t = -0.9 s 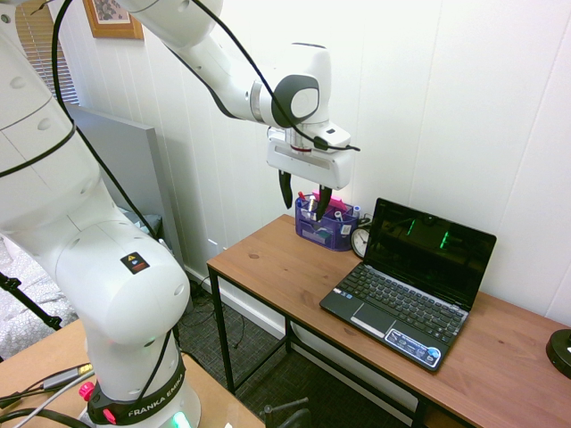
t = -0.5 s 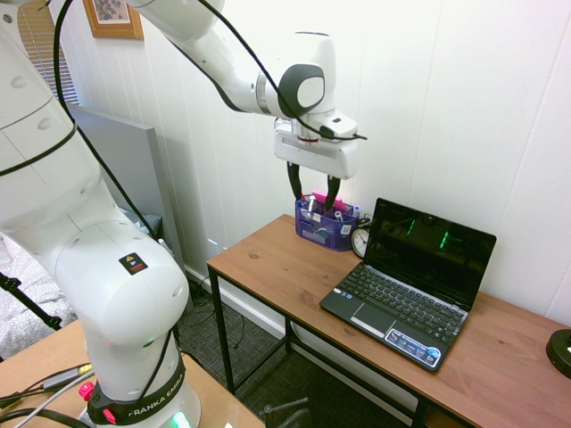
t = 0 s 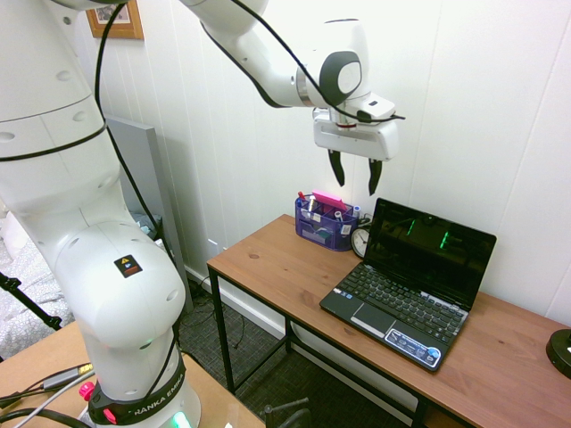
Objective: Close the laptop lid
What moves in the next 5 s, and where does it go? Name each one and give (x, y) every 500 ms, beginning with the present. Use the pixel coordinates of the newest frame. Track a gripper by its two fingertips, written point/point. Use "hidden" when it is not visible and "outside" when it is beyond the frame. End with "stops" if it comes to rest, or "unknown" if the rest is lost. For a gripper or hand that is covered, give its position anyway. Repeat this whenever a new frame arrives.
black laptop: (410, 284) (410, 284) (410, 284) (410, 284) (410, 284) (410, 284) (409, 285) (404, 289) (399, 300) (397, 305) (396, 308)
gripper: (374, 191)/(347, 182) (428, 187)/(400, 177) (449, 198)/(422, 186) (453, 215)/(427, 201) (447, 224)/(428, 213) (441, 226)/(433, 222) (433, 230)/(433, 229) (424, 247)/(424, 247) (415, 260)/(415, 260) (402, 280)/(402, 280) (397, 300)/(397, 300)

